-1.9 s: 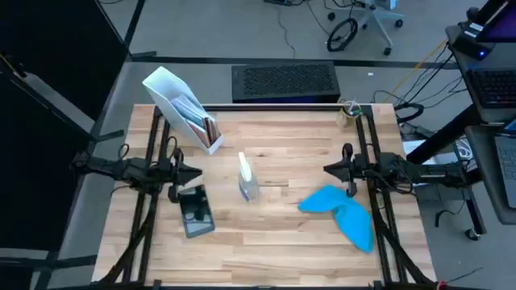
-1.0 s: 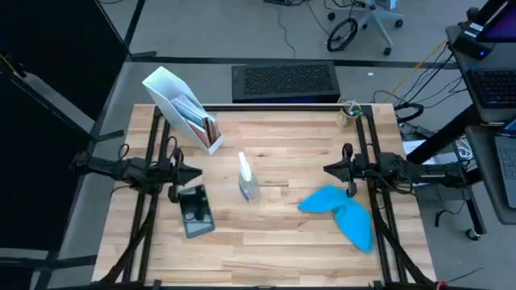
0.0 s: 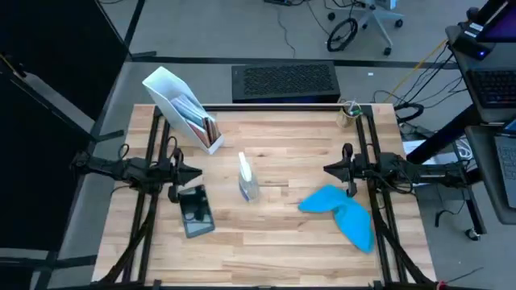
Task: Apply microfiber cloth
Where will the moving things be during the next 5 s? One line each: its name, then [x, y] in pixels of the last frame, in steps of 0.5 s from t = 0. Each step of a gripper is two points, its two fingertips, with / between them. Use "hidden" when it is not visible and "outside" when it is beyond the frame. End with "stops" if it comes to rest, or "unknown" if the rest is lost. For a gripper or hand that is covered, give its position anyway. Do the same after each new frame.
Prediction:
left gripper: [202, 171]/[202, 173] [202, 168]/[202, 170] [204, 182]/[203, 185] [207, 207]/[204, 211] [207, 223]/[201, 229] [203, 219]/[193, 230] [206, 216]/[195, 229] stops
right gripper: [323, 168]/[323, 170] [323, 168]/[323, 170] [323, 168]/[323, 170] [323, 168]/[323, 170] [321, 169]/[321, 172] [316, 170]/[316, 176] [307, 179]/[308, 186] [276, 202]/[277, 210] [245, 208]/[245, 216] [244, 201]/[243, 209] [238, 206]/[233, 212]

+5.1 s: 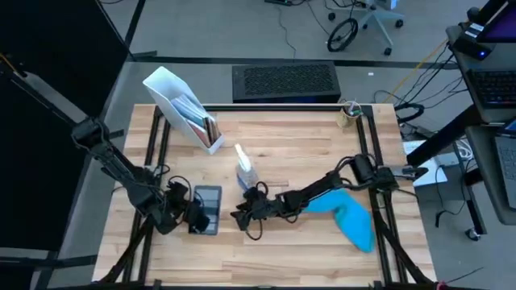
dark tablet: [206, 210] [206, 210] [207, 212] [209, 215] [210, 214] [224, 216] [262, 176] [277, 151] [292, 126] [290, 126] [289, 122]
left gripper: [209, 219]/[198, 231] [209, 220]/[198, 231] [209, 222]/[199, 231] [208, 222]/[202, 230] [208, 216]/[203, 226] [205, 201]/[207, 213] [209, 191]/[212, 204] [219, 172]/[223, 186] [230, 152]/[233, 169] stops
right gripper: [235, 207]/[230, 213] [212, 214]/[214, 223] [206, 213]/[210, 222] [209, 217]/[211, 224] [213, 220]/[214, 225] [230, 221]/[231, 218] [272, 187]/[273, 184] [283, 160]/[285, 156] [295, 132]/[297, 129] [293, 132]/[294, 129] [292, 128]/[294, 125]

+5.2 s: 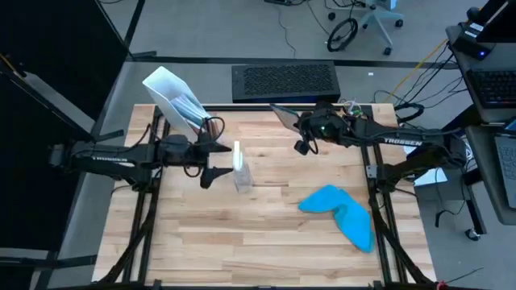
dark tablet: [289, 119] [283, 122] [277, 129] [272, 139] [269, 147] [266, 155] [268, 154] [269, 154] [268, 156] [270, 144] [272, 132]
left gripper: [232, 149]/[234, 169] [233, 147]/[235, 167] [234, 146]/[237, 166] [237, 146]/[241, 167] [239, 145]/[244, 167] [241, 143]/[248, 166] [243, 146]/[248, 170] [243, 147]/[248, 171] [244, 148]/[247, 172] [246, 150]/[247, 174] [248, 153]/[247, 176]
right gripper: [293, 125]/[294, 122] [286, 127]/[287, 124] [279, 134]/[281, 130] [274, 145]/[275, 142] [271, 153]/[273, 149] [269, 160]/[270, 156] [270, 158]/[271, 155] [271, 158]/[272, 155] [270, 160]/[271, 157] [271, 149]/[272, 145] [271, 137]/[273, 134]

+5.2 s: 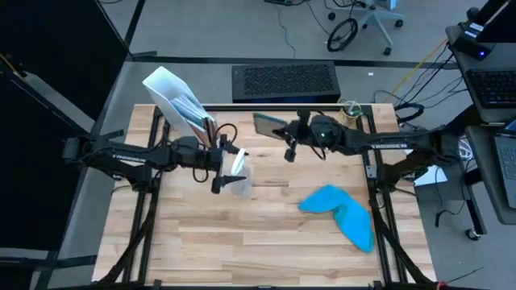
dark tablet: [272, 127] [262, 129] [262, 130] [269, 126] [281, 139] [289, 176] [281, 200] [276, 208] [270, 213] [270, 217] [271, 222]
left gripper: [249, 154]/[247, 177] [249, 154]/[247, 177] [245, 155]/[248, 172] [246, 152]/[244, 171] [232, 134]/[233, 159] [238, 151]/[236, 175] [260, 186]/[257, 210] [268, 201]/[264, 215] [272, 212]/[267, 212] [272, 218]/[268, 216] [272, 223]/[269, 222]
right gripper: [272, 132]/[273, 129] [260, 134]/[262, 130] [260, 135]/[262, 131] [270, 130]/[272, 127] [285, 144]/[287, 141] [292, 180]/[292, 177] [282, 204]/[283, 200] [281, 213]/[283, 206] [281, 220]/[284, 208] [298, 215]/[300, 212] [320, 208]/[320, 218]

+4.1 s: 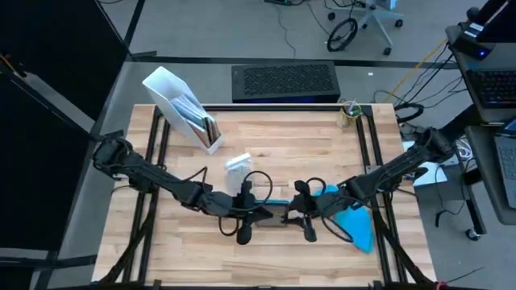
dark tablet: [269, 213] [270, 218] [272, 223] [277, 228] [280, 228] [279, 231] [279, 235] [277, 236] stops
blue microfiber cloth: [342, 213] [342, 215] [342, 216] [341, 219] [340, 221] [336, 219] [335, 219] [335, 219] [316, 224] [297, 231] [290, 229]
left gripper: [272, 214]/[268, 212] [272, 219]/[268, 217] [272, 224]/[269, 223] [278, 228]/[274, 230] [282, 227]/[277, 232] [281, 228]/[276, 233] [279, 230]/[275, 236] [267, 233]/[264, 240] [268, 245]/[266, 255] [275, 251]/[273, 263] [277, 251]/[275, 261]
right gripper: [281, 222]/[285, 208] [303, 214]/[304, 213] [325, 206]/[324, 219] [328, 209]/[330, 221] [328, 212]/[330, 220] [326, 213]/[328, 217] [325, 213]/[327, 217] [325, 213]/[327, 217] [309, 215]/[310, 219] [288, 222]/[289, 225] [280, 223]/[281, 227]

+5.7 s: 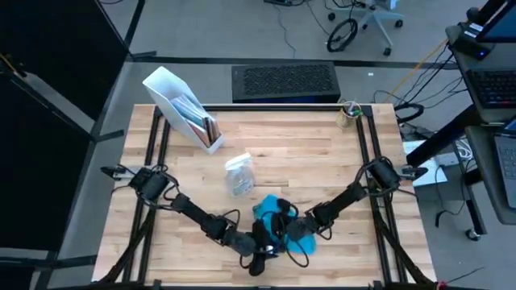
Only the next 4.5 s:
blue microfiber cloth: [285, 224] [288, 225] [291, 225] [293, 225] [294, 221] [293, 218] [290, 219] [293, 217] [296, 215] [295, 219]
left gripper: [277, 249]/[275, 255] [278, 248]/[276, 254] [279, 247]/[277, 254] [280, 246]/[278, 253] [280, 246]/[279, 253] [280, 246]/[281, 256] [283, 243]/[284, 254] [284, 241]/[286, 251] [284, 245]/[285, 254] [286, 247]/[285, 257]
right gripper: [273, 224]/[274, 227] [276, 224]/[277, 227] [280, 224]/[280, 227] [280, 223]/[281, 226] [281, 219]/[281, 222] [281, 218]/[282, 221] [280, 220]/[280, 223] [282, 216]/[283, 219] [286, 213]/[287, 216] [285, 219]/[286, 223]

